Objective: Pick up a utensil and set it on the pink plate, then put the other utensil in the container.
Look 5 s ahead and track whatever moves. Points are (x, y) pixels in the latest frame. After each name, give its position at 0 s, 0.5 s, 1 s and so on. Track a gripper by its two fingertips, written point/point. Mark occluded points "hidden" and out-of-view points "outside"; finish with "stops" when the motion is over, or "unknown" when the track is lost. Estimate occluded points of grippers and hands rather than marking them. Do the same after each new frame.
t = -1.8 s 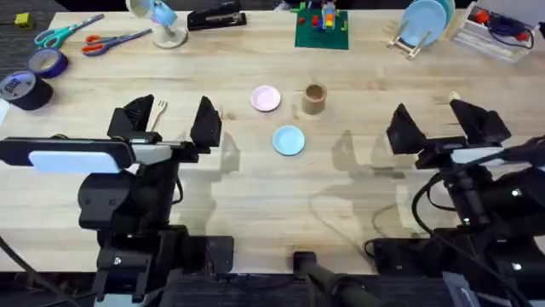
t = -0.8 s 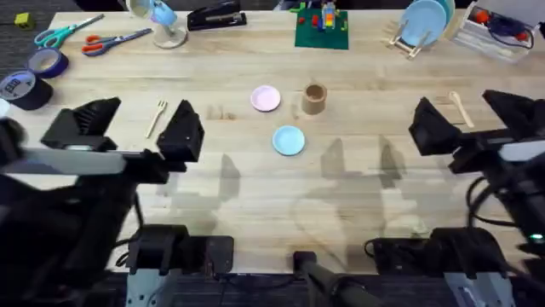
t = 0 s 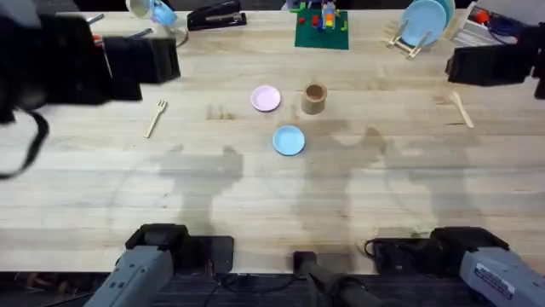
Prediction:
left gripper: (106, 75)/(178, 72) (102, 68)/(173, 67) (98, 61)/(168, 62) (98, 67)/(166, 70) (111, 82)/(170, 87) (129, 102)/(174, 107) (139, 109)/(175, 115) (143, 108)/(175, 115) (147, 109)/(179, 117) stops
right gripper: (448, 75)/(516, 75) (445, 72)/(512, 71) (441, 70)/(508, 67) stops

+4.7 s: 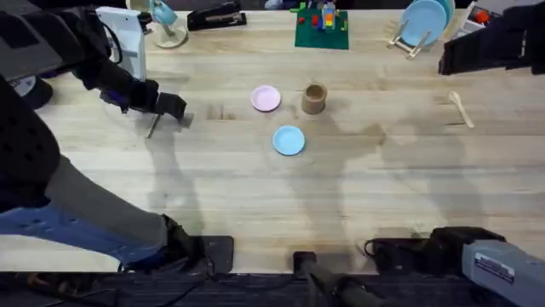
wooden fork: (157, 119) (157, 119) (157, 119) (161, 119) (164, 119) (167, 121) (177, 111) (207, 92) (253, 84) (269, 78) (270, 89)
left gripper: (149, 111)/(181, 119) (149, 111)/(181, 119) (148, 111)/(180, 119) (158, 114)/(173, 117) (164, 115)/(169, 117) (168, 117)/(172, 118) (178, 106)/(183, 108) (211, 86)/(215, 89) (259, 78)/(263, 81) (274, 72)/(278, 75) (274, 84)/(278, 86)

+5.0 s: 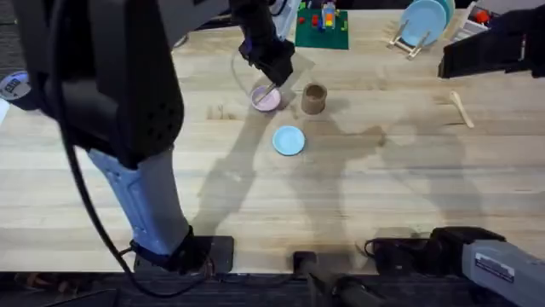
left gripper: (274, 84)/(278, 86) (268, 84)/(273, 86) (265, 84)/(269, 86) (265, 84)/(269, 86) (265, 86)/(269, 89) (262, 84)/(272, 90) (247, 74)/(270, 88) (232, 64)/(269, 87) (206, 59)/(256, 93) (165, 72)/(229, 123) (146, 91)/(217, 154)

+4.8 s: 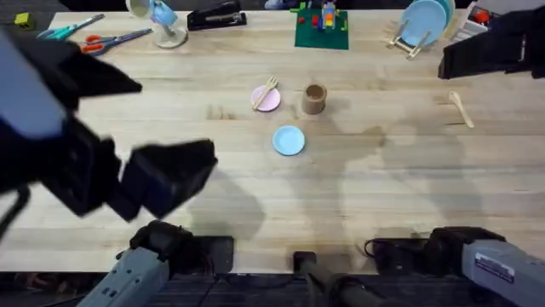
left gripper: (141, 87)/(215, 152) (154, 96)/(222, 158) (167, 105)/(229, 165) (175, 111)/(233, 169) stops
right gripper: (440, 73)/(508, 71) (459, 79)/(522, 78) (478, 84)/(536, 85) (481, 88)/(537, 86) (465, 93)/(520, 85) (461, 108)/(506, 104) (460, 99)/(504, 95) (447, 103)/(488, 97) (438, 108)/(474, 103) stops

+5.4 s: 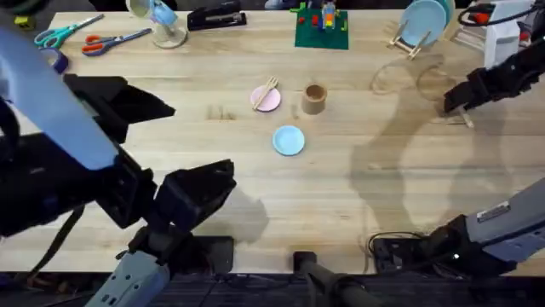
wooden spoon: (461, 109) (454, 110) (457, 106) (476, 76) (478, 50) (469, 46) (447, 35) (419, 15) (383, 22) (350, 37) (327, 56)
right gripper: (445, 112)/(466, 108) (452, 112)/(457, 111) (454, 107)/(459, 106) (472, 77)/(477, 77) (473, 50)/(478, 52) (464, 47)/(469, 48) (443, 38)/(447, 40) (418, 10)/(422, 14) (381, 19)/(384, 23) (348, 41)/(351, 44) (326, 59)/(328, 62)

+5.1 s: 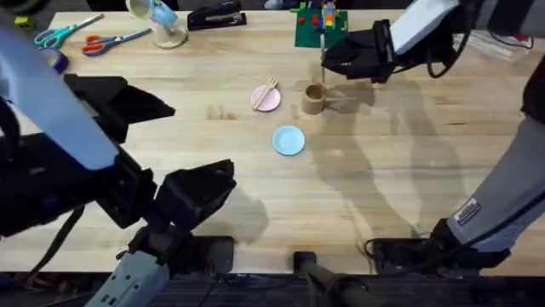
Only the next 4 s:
wooden spoon: (323, 60) (318, 71) (314, 85) stops
right gripper: (322, 62)/(324, 66) (316, 71)/(318, 75) (312, 82)/(314, 85) (312, 82)/(313, 90) (311, 74)/(315, 98) (313, 74)/(317, 100) (315, 73)/(320, 102) (339, 62)/(344, 98) (359, 53)/(363, 95)

